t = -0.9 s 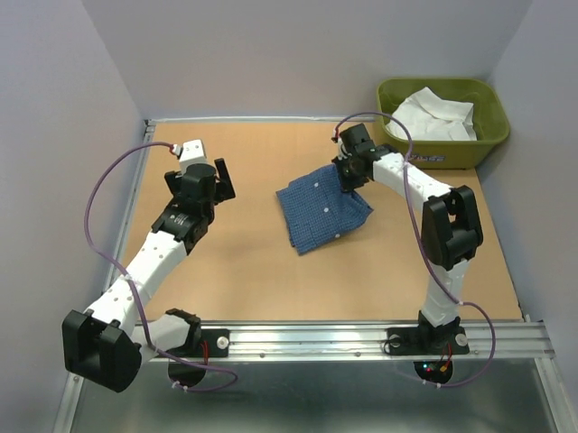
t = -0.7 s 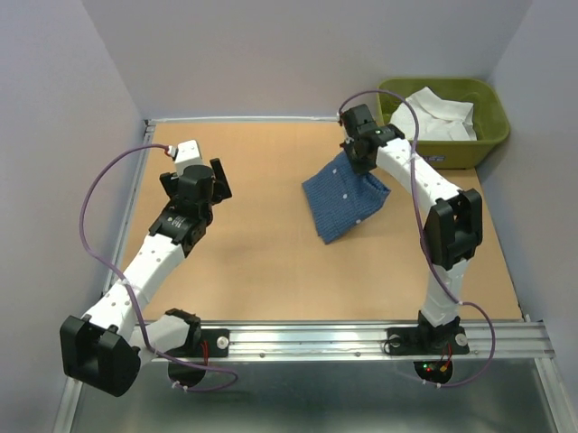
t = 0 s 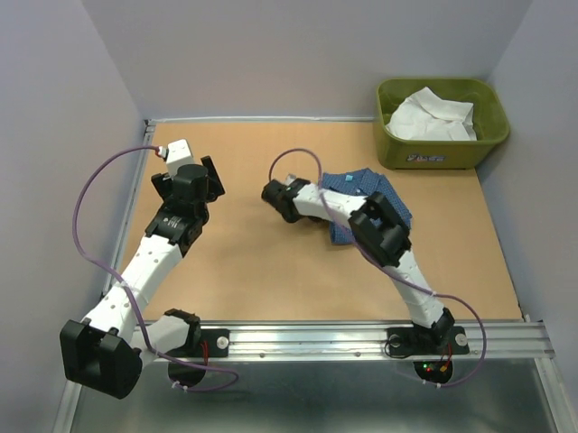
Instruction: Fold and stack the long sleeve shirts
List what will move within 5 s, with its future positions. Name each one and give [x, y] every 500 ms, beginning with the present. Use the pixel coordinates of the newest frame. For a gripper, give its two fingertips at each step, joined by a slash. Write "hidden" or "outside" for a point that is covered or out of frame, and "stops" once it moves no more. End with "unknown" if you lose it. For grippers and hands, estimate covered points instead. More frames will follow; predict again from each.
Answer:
blue checked shirt: [366, 206] [343, 217] [328, 225] [325, 227] [324, 227] [323, 227] [322, 227] [321, 226] [321, 226] [386, 217] [395, 216]
robot's left gripper: [177, 189]/[208, 178] [168, 189]/[198, 175] stops
robot's right gripper: [338, 205]/[338, 205] [300, 234]/[304, 226] [278, 227]/[291, 215] [295, 224]/[300, 221] [281, 231]/[289, 225] [282, 225]/[295, 219] [280, 221]/[284, 220] [269, 218]/[289, 209] [306, 225]/[328, 217] [379, 214]/[403, 212] [360, 209]/[379, 207]

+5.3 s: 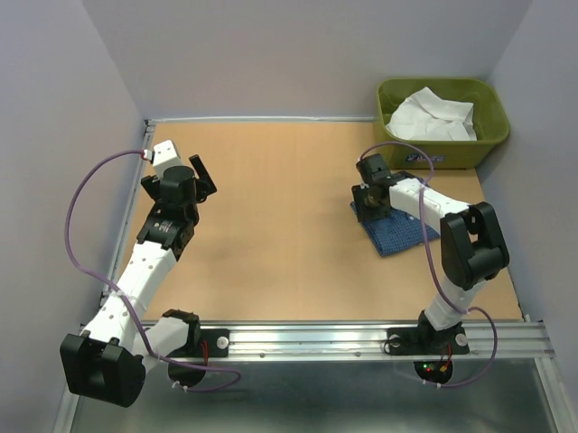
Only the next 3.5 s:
blue checked shirt: [400, 215] [422, 212] [449, 208] [450, 205] stops
robot's left gripper: [170, 189]/[201, 176] [169, 188]/[200, 175] [167, 187]/[198, 173] [167, 189]/[198, 175] [167, 189]/[198, 175] [115, 203]/[147, 181] [87, 256]/[113, 237] [95, 253]/[122, 232]
robot's right gripper: [363, 220]/[375, 218] [387, 225]/[387, 225] [420, 221]/[420, 221] [419, 208]/[419, 208] [403, 180]/[432, 187] [459, 159]/[495, 175] [481, 218]/[518, 231] [477, 222]/[513, 234]

